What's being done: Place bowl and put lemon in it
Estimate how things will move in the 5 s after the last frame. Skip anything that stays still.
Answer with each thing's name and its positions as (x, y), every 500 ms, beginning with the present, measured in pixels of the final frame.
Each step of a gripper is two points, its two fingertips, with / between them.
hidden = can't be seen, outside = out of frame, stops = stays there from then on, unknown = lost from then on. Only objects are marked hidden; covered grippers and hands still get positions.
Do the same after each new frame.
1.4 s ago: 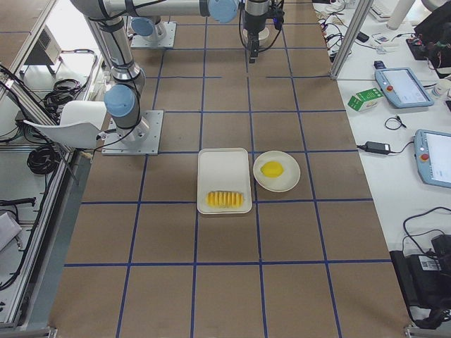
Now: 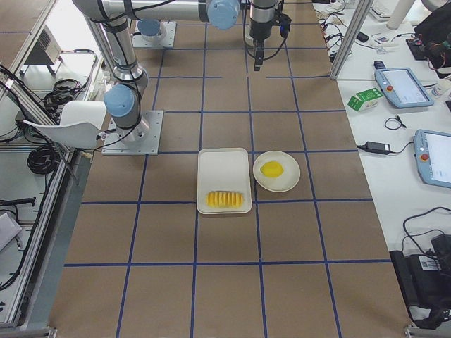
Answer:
white bowl: (256, 36) (256, 36) (256, 36) (256, 36) (256, 36) hidden hidden hidden (252, 67) stops
yellow lemon: (272, 169) (272, 169) (272, 169) (272, 169) (272, 169) (269, 158) (265, 145) (261, 129) (257, 107) (255, 83) (254, 58)
right gripper: (257, 71)/(257, 64) (265, 106)/(264, 97) (273, 141)/(272, 131) (280, 176)/(279, 164) (277, 180)/(276, 167) (273, 168)/(272, 156) (270, 153)/(269, 143) (265, 137)/(265, 127) (260, 115)/(260, 105) (257, 89)/(257, 81) (253, 63)/(253, 57)
left gripper: outside outside outside (256, 34)/(256, 28) (255, 33)/(255, 29) (254, 41)/(254, 37) (252, 50)/(252, 47) (252, 57)/(252, 53) (252, 59)/(252, 54) outside outside

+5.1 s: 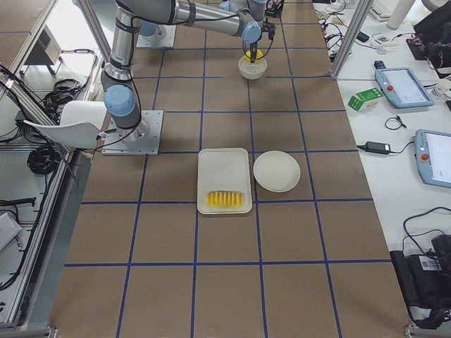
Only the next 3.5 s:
yellow lemon: (254, 55) (253, 60) (253, 63) (253, 65) stops
right gripper: (253, 60)/(253, 54) (253, 66)/(253, 59) (254, 63)/(254, 56) (254, 59)/(254, 53) (255, 55)/(255, 49) (249, 50)/(249, 44) (242, 45)/(242, 40) (242, 46)/(242, 39)

